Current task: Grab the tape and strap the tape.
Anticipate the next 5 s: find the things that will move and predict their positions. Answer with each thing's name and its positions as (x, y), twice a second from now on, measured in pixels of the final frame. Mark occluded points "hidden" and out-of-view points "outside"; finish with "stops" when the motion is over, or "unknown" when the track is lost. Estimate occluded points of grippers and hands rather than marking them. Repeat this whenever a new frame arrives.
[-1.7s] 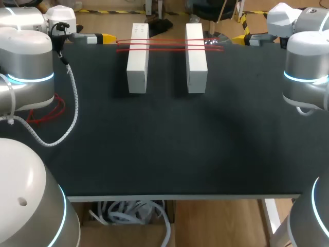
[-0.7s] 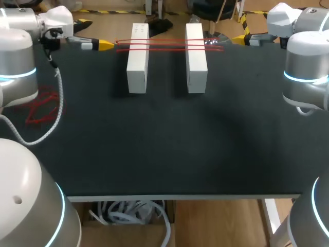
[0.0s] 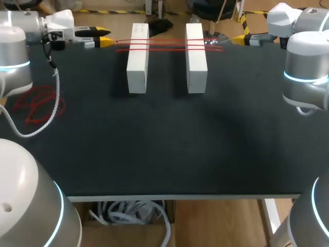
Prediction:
robot's left gripper: (108, 35) (110, 40) (112, 44) (114, 47) (116, 49) (116, 50) (115, 50) (115, 51) (116, 51) (115, 49) (117, 44)

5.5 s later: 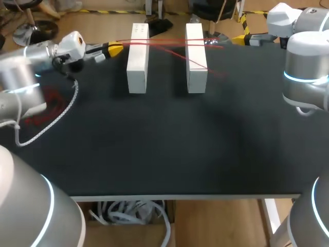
red zip tie: (172, 52) (172, 48) (173, 43) (172, 42) (171, 40) stops
robot's left gripper: (119, 46) (117, 47) (115, 43) (110, 41) stops
robot's right gripper: (250, 27) (250, 27) (250, 27) (250, 27) (250, 27) (250, 27) (251, 23) (259, 22) (256, 28) (245, 43) (226, 50)

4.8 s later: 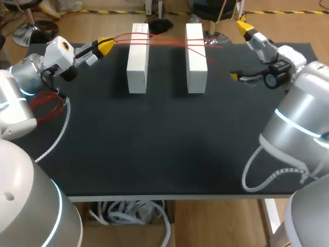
robot's right gripper: (235, 49) (213, 50) (198, 43) (188, 38) (187, 39) (188, 39) (184, 43) (183, 41) (191, 36) (205, 31) (211, 32)

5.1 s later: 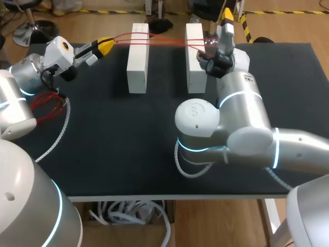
red zip tie: (170, 38) (170, 36) (169, 34) (169, 33) (169, 33) (169, 33) (169, 33) (169, 32) (170, 29) (171, 26) (170, 26)

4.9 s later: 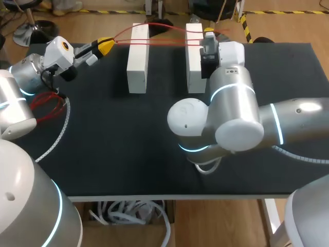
robot's left gripper: (110, 41) (110, 41) (110, 41) (106, 32) (106, 27) (107, 18) (111, 15) (112, 12) (115, 12) stops

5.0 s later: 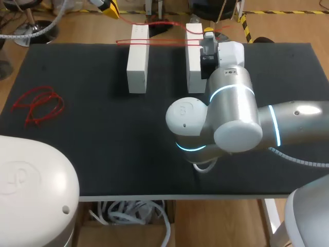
red zip tie: (173, 24) (172, 39) (166, 41) (164, 42) (163, 42) (160, 42) (159, 43) (158, 43) (157, 40) (156, 36) (156, 34)
robot's right gripper: (209, 32) (208, 25) (202, 14) (198, 10) (192, 8) (183, 7) (182, 7) (182, 7) (182, 8) outside outside

